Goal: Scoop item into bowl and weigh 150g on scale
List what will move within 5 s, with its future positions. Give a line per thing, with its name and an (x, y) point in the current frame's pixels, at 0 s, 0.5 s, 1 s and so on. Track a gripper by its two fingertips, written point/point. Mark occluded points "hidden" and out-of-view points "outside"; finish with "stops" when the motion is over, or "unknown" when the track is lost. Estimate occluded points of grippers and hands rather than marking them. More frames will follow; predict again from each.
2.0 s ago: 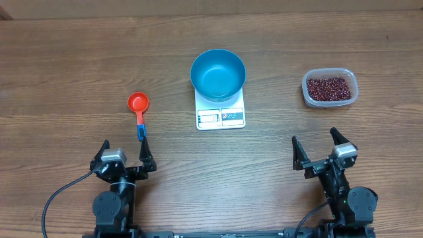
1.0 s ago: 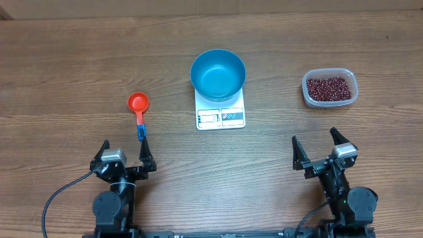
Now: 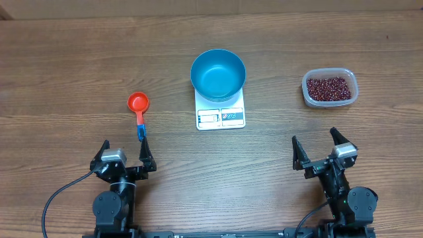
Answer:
robot's left gripper: (109, 141)/(144, 137) (109, 141)/(144, 137) (112, 141)/(146, 138) (111, 145)/(146, 142) (110, 147)/(146, 145) (110, 141)/(147, 141) (111, 132)/(148, 132) (112, 125)/(148, 125) (115, 122)/(150, 122) (119, 123)/(153, 123) (116, 114)/(149, 113)

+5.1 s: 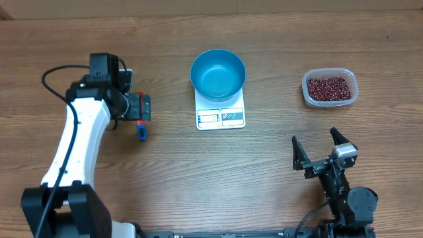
robot's left gripper: (115, 112)/(147, 110) (114, 97)/(146, 96) (105, 100)/(137, 97) (105, 101)/(136, 98) (109, 101)/(139, 98) (109, 100)/(139, 98) (109, 99)/(139, 97) (109, 99)/(139, 97) (110, 100)/(139, 97) (112, 105)/(141, 103) (113, 108)/(142, 105)

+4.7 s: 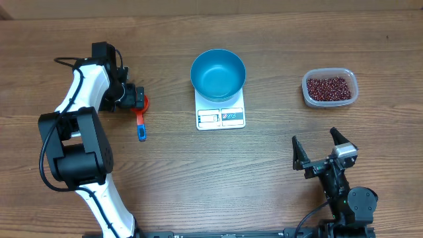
red measuring scoop with blue handle: (139, 114) (139, 114) (139, 114) (139, 114) (135, 116) (134, 112) (128, 103) (141, 115) (178, 131) (201, 139) (201, 139)
robot's left gripper: (113, 108)/(142, 106) (113, 109)/(142, 106) (117, 108)/(139, 106) (124, 106)/(132, 106) (128, 106)/(128, 106) (126, 107)/(127, 107) (112, 89)/(112, 89) (117, 118)/(117, 118) (155, 134)/(155, 134) (175, 143)/(175, 143) (175, 144)/(175, 144)
robot's right gripper: (295, 138)/(329, 129) (295, 138)/(329, 129) (295, 138)/(329, 129) (295, 138)/(330, 129) (295, 138)/(330, 129) (295, 138)/(329, 129) (295, 138)/(329, 129) (295, 138)/(330, 129) (295, 138)/(329, 129) (295, 138)/(330, 129) (280, 149)/(310, 131)

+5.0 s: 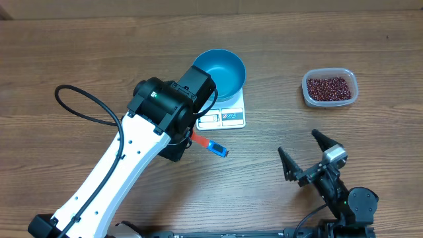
red measuring scoop with blue handle: (201, 139) (204, 137) (214, 118) (228, 109) (240, 109) (250, 112) (258, 115) (260, 116) stops
robot's left gripper: (175, 144)/(175, 144) (178, 140)/(178, 139) (189, 123)/(189, 123) (204, 116)/(204, 116) (216, 119)/(216, 119) (232, 122)/(232, 122) (237, 125)/(237, 125) (239, 127)/(239, 127) (239, 127)/(239, 127) (239, 127)/(239, 127) (236, 146)/(243, 109)
robot's right gripper: (280, 149)/(310, 131) (276, 155)/(302, 134) (292, 133)/(320, 123) (273, 121)/(282, 114) (271, 116)/(274, 122) (268, 118)/(270, 122) (269, 117)/(271, 120) stops

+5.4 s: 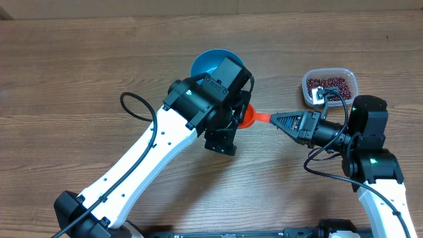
red measuring scoop with blue handle: (262, 117) (265, 118) (290, 124) (308, 123) (313, 123) stops
robot's left gripper: (234, 146)/(244, 109) (199, 138)/(226, 108) (204, 121)/(208, 119) (213, 123)/(213, 123) (222, 120)/(222, 120) (227, 130)/(228, 130) (221, 136)/(221, 136) (225, 130)/(226, 130) (226, 128)/(226, 128) (232, 122)/(232, 122) (228, 121)/(228, 121)
robot's right gripper: (272, 119)/(272, 120) (276, 120)/(276, 120) (297, 126)/(297, 126) (315, 126)/(315, 126) (318, 125)/(318, 125) stops

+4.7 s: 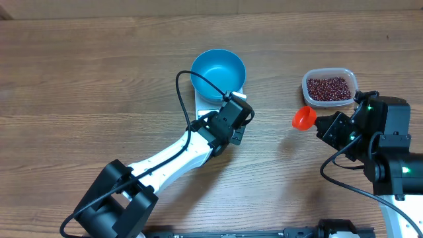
robot's left gripper: (230, 122)/(230, 122) (229, 120)/(229, 120) (233, 119)/(233, 119) (232, 120)/(232, 120) (228, 119)/(228, 119) (225, 118)/(225, 118) (225, 119)/(226, 119) (226, 116)/(226, 116) stops

